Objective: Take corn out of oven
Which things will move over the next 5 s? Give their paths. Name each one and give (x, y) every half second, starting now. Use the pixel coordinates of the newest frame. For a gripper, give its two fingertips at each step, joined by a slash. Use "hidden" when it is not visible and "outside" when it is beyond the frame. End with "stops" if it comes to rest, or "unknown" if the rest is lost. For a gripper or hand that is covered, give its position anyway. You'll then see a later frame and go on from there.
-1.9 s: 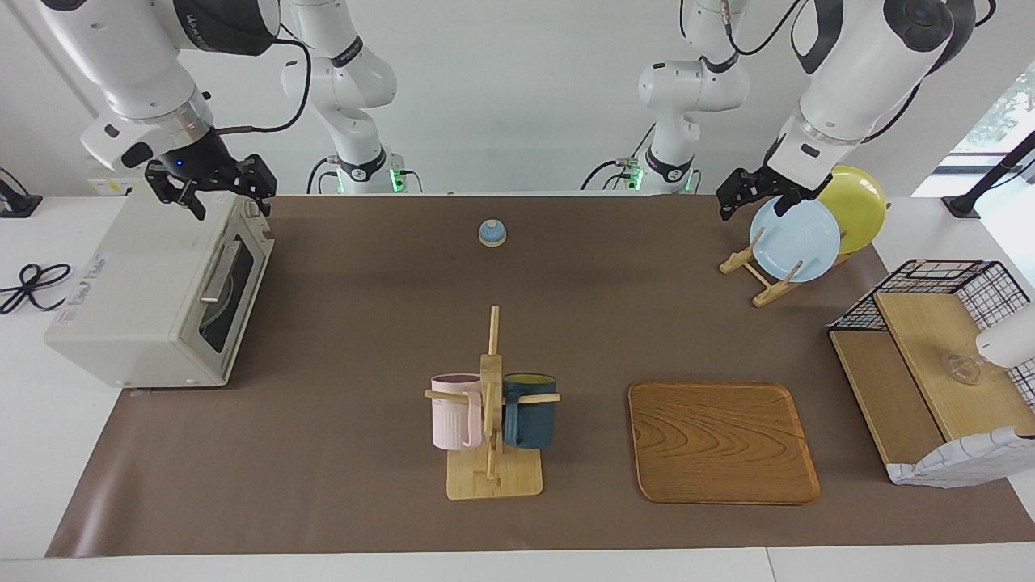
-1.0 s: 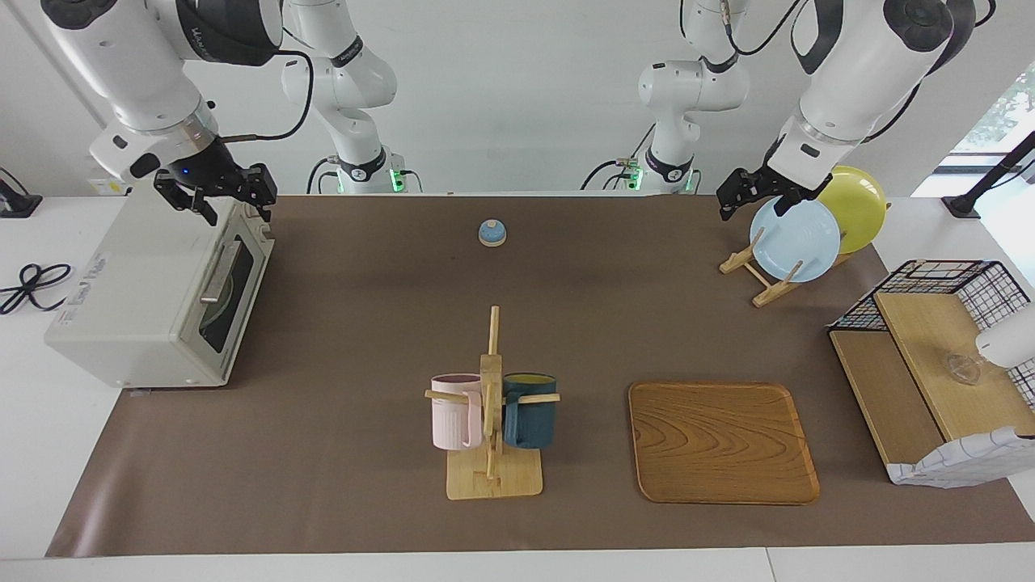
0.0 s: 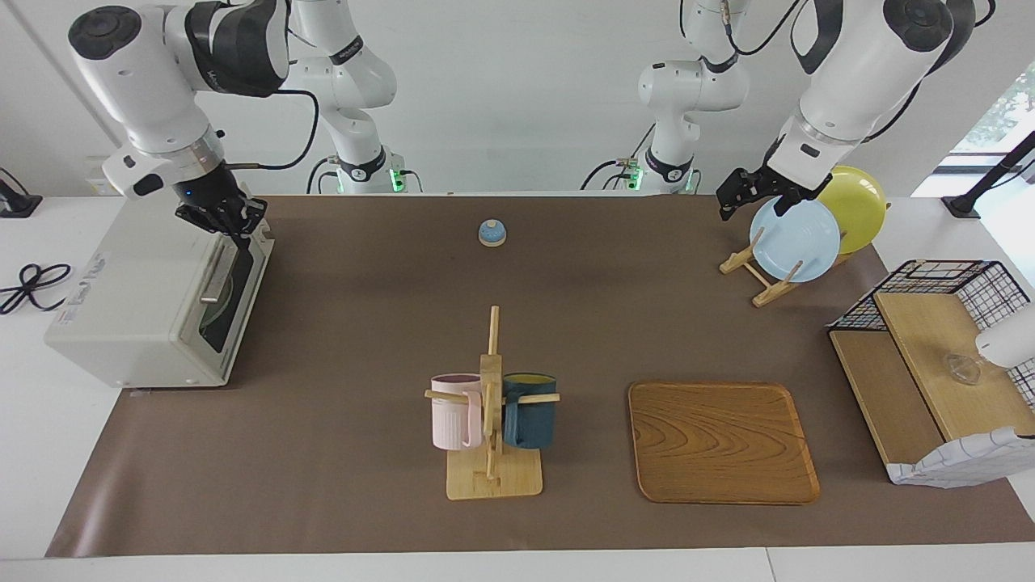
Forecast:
toaster oven door with glass window: (226, 294) (226, 294) (226, 294) (227, 294) (228, 294) (240, 298) (261, 303) (280, 314) stops
pale green plate: hidden hidden hidden hidden hidden (198, 299) (212, 298) (225, 299) (230, 299) stops
yellow corn cob: hidden hidden hidden hidden hidden (203, 291) (211, 292) (233, 295) (243, 296) stops
robot's right gripper: (241, 252)/(241, 252) (222, 260)/(223, 260) (222, 263)/(222, 263) (221, 265)/(222, 265) (224, 265)/(225, 265) (264, 278)/(264, 278) (305, 312)/(305, 312) (321, 328)/(322, 328) (329, 326)/(330, 326) (294, 305)/(311, 306) (276, 299)/(292, 301)

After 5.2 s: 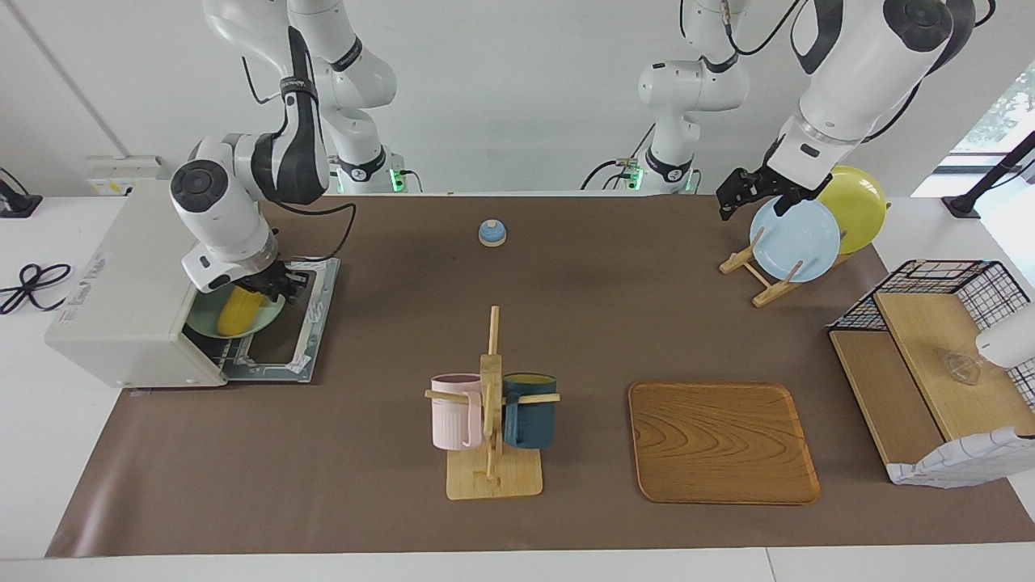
pale green plate: (235, 299) (235, 299) (235, 299) (243, 300) (291, 295) (372, 294) (460, 303) (484, 307) (499, 311) stops
yellow corn cob: (246, 297) (246, 297) (248, 297) (251, 297) (288, 289) (366, 288) (460, 298) (484, 302) (501, 307) (491, 306) (501, 306)
robot's left gripper: (730, 215)/(780, 210) (730, 215)/(780, 210) (730, 215)/(780, 210) (731, 215)/(781, 211) (734, 218)/(784, 214) (743, 223)/(792, 218) (745, 225)/(794, 220) (743, 232)/(792, 227) (740, 234)/(789, 229) (698, 242)/(747, 242) (598, 246)/(646, 253)
robot's right gripper: (275, 298)/(290, 300) (278, 301)/(291, 302) (280, 301)/(291, 302) (285, 296)/(287, 296) (338, 282)/(340, 282) (432, 288)/(433, 288) (510, 305)/(511, 305) (537, 304)/(538, 305) (536, 306)/(551, 308) (453, 294)/(468, 299) (380, 318)/(381, 319)

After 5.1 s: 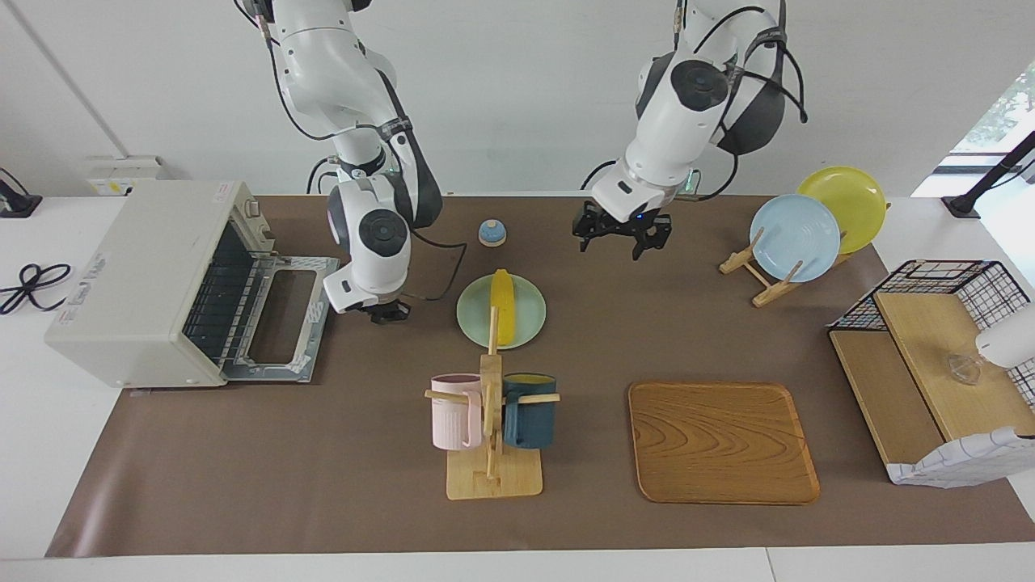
toaster oven door with glass window: (283, 318) (283, 318) (283, 318) (283, 318) (271, 310) (249, 300) (230, 296) stops
yellow corn cob: (503, 306) (500, 306) (501, 307) (499, 307) (500, 307) (505, 309) (527, 311) (626, 341) (727, 405) (727, 438) (726, 445)
robot's left gripper: (584, 249)/(633, 256) (501, 276)/(546, 282) (485, 300)/(527, 303) (478, 302)/(519, 305) (476, 304)/(518, 306) (489, 312)/(513, 313) (523, 315)/(547, 313) (670, 345)/(695, 341) (717, 416)/(742, 411) (714, 445)/(737, 441) (717, 451)/(740, 446)
robot's right gripper: (373, 319)/(374, 320) (345, 320)/(346, 320) (336, 321)/(336, 321) (327, 320)/(327, 320) (313, 303)/(313, 303) (252, 273)/(253, 273) (229, 267)/(230, 268) (225, 261)/(229, 261) (227, 232)/(236, 232) (227, 231)/(248, 232) (206, 226)/(263, 227)

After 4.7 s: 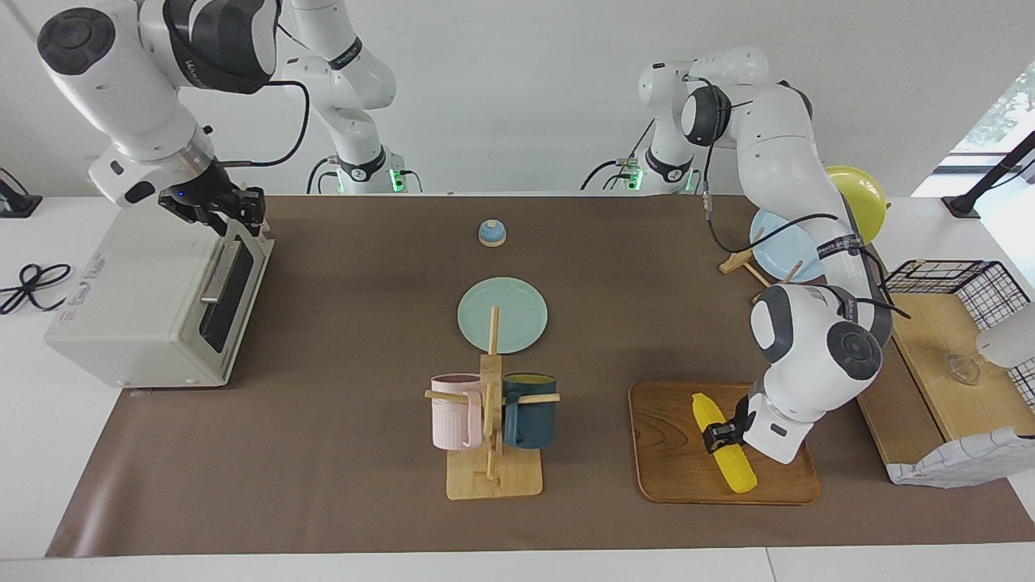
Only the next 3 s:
robot's left gripper: (716, 450)/(739, 445) (714, 450)/(749, 443) (729, 400)/(775, 392) (745, 294)/(795, 286) (742, 223)/(791, 216) (734, 219)/(782, 213) (731, 217)/(780, 212)
robot's right gripper: (219, 230)/(256, 230) (201, 228)/(259, 229) (212, 233)/(272, 232) (205, 225)/(265, 225) (204, 226)/(265, 226) (202, 218)/(263, 218) (201, 210)/(261, 211)

